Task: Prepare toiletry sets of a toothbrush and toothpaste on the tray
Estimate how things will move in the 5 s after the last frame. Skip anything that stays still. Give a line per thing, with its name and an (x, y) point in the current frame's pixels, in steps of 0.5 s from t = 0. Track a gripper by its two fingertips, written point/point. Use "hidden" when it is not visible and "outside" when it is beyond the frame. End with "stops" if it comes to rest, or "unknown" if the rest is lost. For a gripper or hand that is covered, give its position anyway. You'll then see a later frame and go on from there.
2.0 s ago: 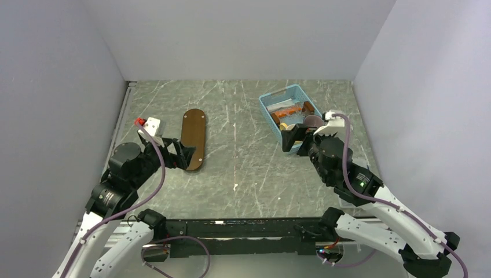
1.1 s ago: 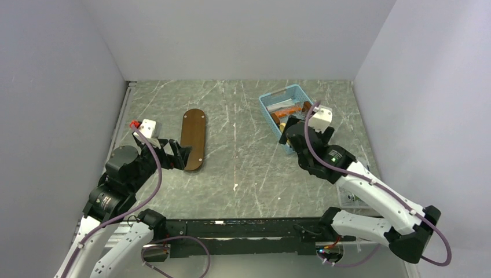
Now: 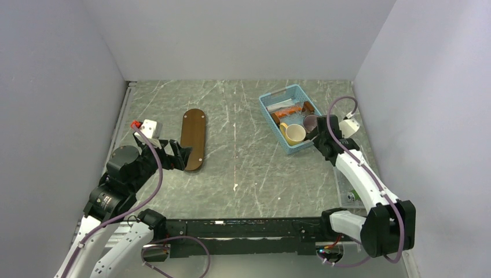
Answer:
light blue basket: (292, 118) (292, 118) (292, 118) (292, 118) (292, 118) (287, 120) (276, 127) (265, 131) (257, 132) stops
yellow mug: (295, 134) (295, 134) (295, 134) (295, 134) (295, 134) (296, 137) (291, 142) (285, 143) (280, 140) stops
mauve cup: (311, 123) (311, 123) (311, 123) (311, 123) (311, 123) (309, 123) (298, 124) (286, 124) (276, 122) (272, 121) (272, 121)
orange toothpaste tube: (288, 112) (288, 112) (288, 112) (288, 112) (288, 112) (282, 114) (266, 123) (251, 131) (243, 133) stops
white toothpaste tube: (282, 105) (282, 105) (282, 105) (282, 105) (282, 105) (275, 108) (257, 119) (241, 129) (233, 133) (229, 134) (229, 134)
clear holder with brown wooden ends: (292, 114) (292, 114) (292, 114) (292, 114) (292, 114) (288, 116) (275, 123) (263, 129) (255, 130) stops
robot's right gripper: (315, 136)/(328, 150) (315, 136)/(325, 147) (314, 136)/(323, 146) (314, 137)/(321, 147) (314, 137)/(317, 142) (316, 138)/(316, 138) (308, 135)/(308, 136) (297, 133)/(298, 133) (289, 127)/(290, 127) (283, 124)/(288, 125) (288, 113)/(298, 115)

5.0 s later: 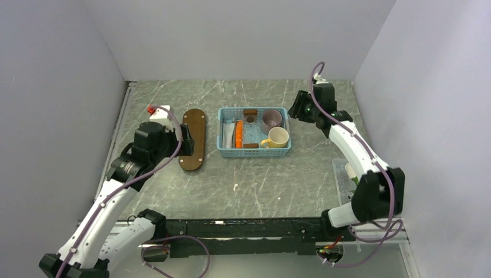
oval wooden tray: (193, 139) (193, 139) (193, 139) (193, 139) (193, 139) (192, 139) (190, 142) (187, 154) (187, 169) stops
robot's left gripper: (170, 142)/(193, 142) (166, 132)/(188, 124) (175, 117)/(193, 108) (180, 110)/(195, 99) (187, 114)/(199, 103) (185, 116)/(197, 108) (186, 117)/(199, 112) (189, 129)/(201, 126) (189, 136)/(201, 134) (185, 132)/(199, 131) (175, 133)/(192, 132)
robot's right gripper: (289, 112)/(299, 114) (297, 125)/(309, 128) (292, 137)/(304, 139) (287, 141)/(298, 142) (286, 142)/(297, 142) (286, 143)/(297, 144) (286, 146)/(297, 147) (289, 148)/(299, 149) (291, 153)/(302, 154) (291, 156)/(301, 156) (291, 159)/(301, 159)

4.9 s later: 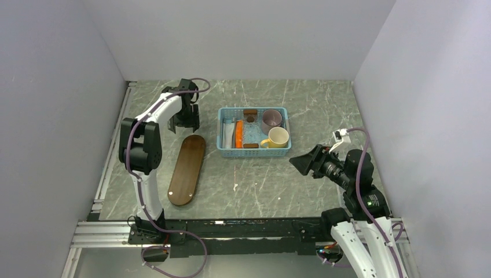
oval wooden tray: (187, 170) (186, 173) (188, 182) (190, 191) (192, 194) (195, 199) stops
robot's left gripper: (175, 132)/(192, 132) (179, 138)/(195, 136) (189, 149)/(203, 148) (202, 157)/(215, 157) (211, 165)/(222, 166) (224, 180)/(235, 183) (231, 182)/(243, 187) (207, 167)/(227, 172) (192, 171)/(213, 177) (189, 172)/(210, 179) (190, 173)/(211, 180)
robot's right gripper: (291, 159)/(301, 159) (290, 160)/(301, 160) (290, 161)/(300, 162) (289, 161)/(299, 162) (287, 160)/(298, 161) (287, 160)/(298, 161) (270, 183)/(279, 183) (252, 186)/(260, 187) (239, 183)/(245, 185) (233, 185)/(236, 189) (229, 189)/(231, 191)

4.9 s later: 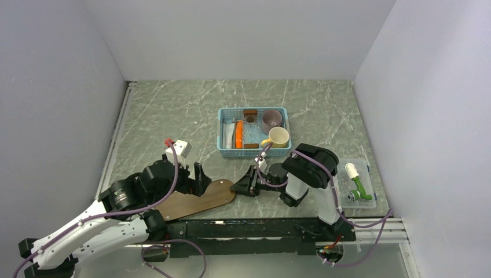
oval wooden tray: (194, 200) (193, 200) (209, 194) (221, 189) (226, 185) (230, 186) (234, 186) (234, 186) (234, 186) (238, 186) (242, 187)
robot's left gripper: (190, 173)/(210, 180) (190, 173)/(210, 180) (192, 173)/(213, 180) (198, 174)/(218, 181) (200, 174)/(221, 181) (205, 175)/(225, 182) (200, 178)/(222, 182) (187, 179)/(209, 178) (191, 185)/(212, 183) (199, 186)/(215, 185) (205, 187)/(218, 187)
robot's right gripper: (229, 189)/(231, 191) (230, 189)/(230, 190) (247, 186)/(247, 186) (255, 183)/(256, 183) (262, 180)/(263, 180) (267, 184)/(268, 184) (274, 182)/(281, 185) (279, 180)/(288, 183) (277, 180)/(287, 182) (275, 182)/(285, 184) (276, 185)/(284, 187)

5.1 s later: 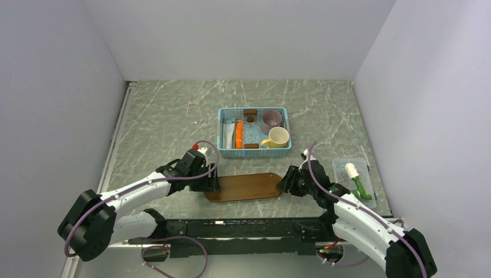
robot's left gripper: (206, 188)/(219, 188) (207, 189)/(221, 190) (205, 191)/(219, 192) (204, 191)/(219, 193) (206, 188)/(221, 189) (203, 180)/(223, 182) (188, 158)/(211, 161) (166, 160)/(190, 164) (166, 165)/(189, 169) stops
robot's right gripper: (277, 186)/(285, 187) (279, 185)/(283, 186) (278, 190)/(282, 191) (277, 193)/(281, 194) (279, 192)/(283, 193) (281, 190)/(290, 193) (275, 159)/(287, 161) (254, 134)/(267, 134) (240, 128)/(253, 127) stops

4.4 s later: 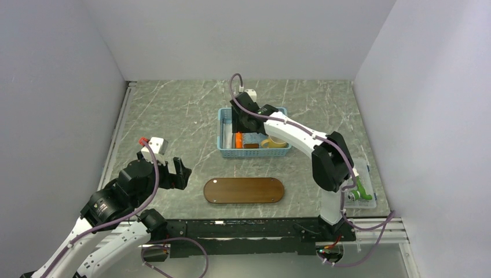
clear holder with brown wooden ends: (251, 130) (251, 130) (251, 130) (251, 130) (251, 130) (251, 128) (252, 124) (252, 119) (253, 137) (254, 158) (249, 180)
robot's right gripper: (236, 129)/(246, 129) (238, 128)/(248, 127) (239, 129)/(248, 128) (240, 131)/(249, 130) (243, 130)/(247, 130) (243, 129)/(248, 129) (244, 122)/(249, 121) (241, 117)/(246, 116) (242, 119)/(248, 119) (242, 150)/(248, 150) (238, 171)/(244, 171)

